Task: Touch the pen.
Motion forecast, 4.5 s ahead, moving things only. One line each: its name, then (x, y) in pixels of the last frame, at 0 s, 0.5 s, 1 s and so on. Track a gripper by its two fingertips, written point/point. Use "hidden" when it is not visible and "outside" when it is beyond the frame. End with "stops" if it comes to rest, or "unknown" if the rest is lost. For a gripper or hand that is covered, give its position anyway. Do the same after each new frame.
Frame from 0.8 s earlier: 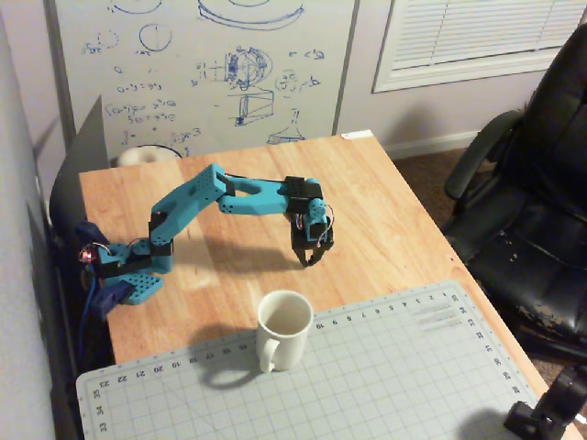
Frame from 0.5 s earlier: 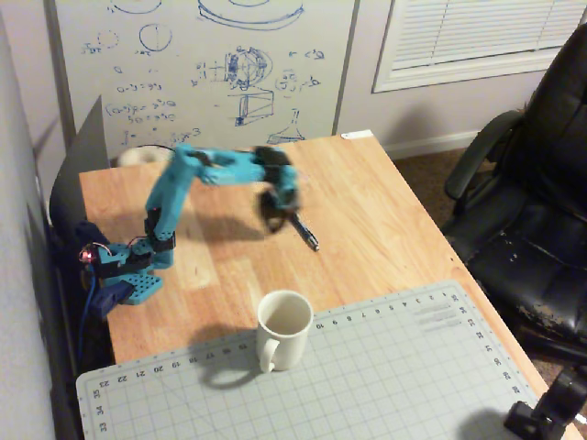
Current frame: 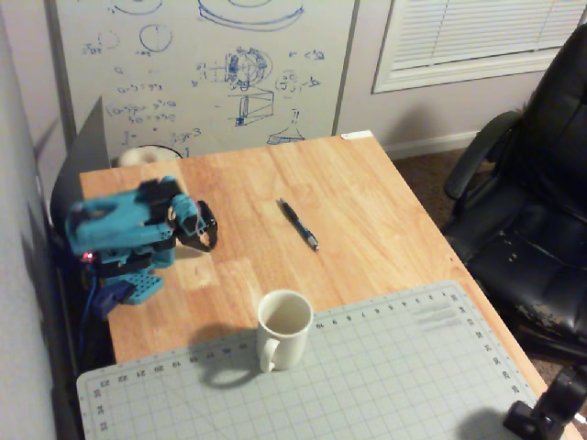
robot gripper: (208, 251)/(212, 248) (213, 251)/(216, 248) (213, 251)/(216, 248) (228, 229)/(232, 226) (260, 203)/(263, 200) (285, 199)/(289, 195) (295, 206)/(298, 203) (296, 212)/(300, 209) stops

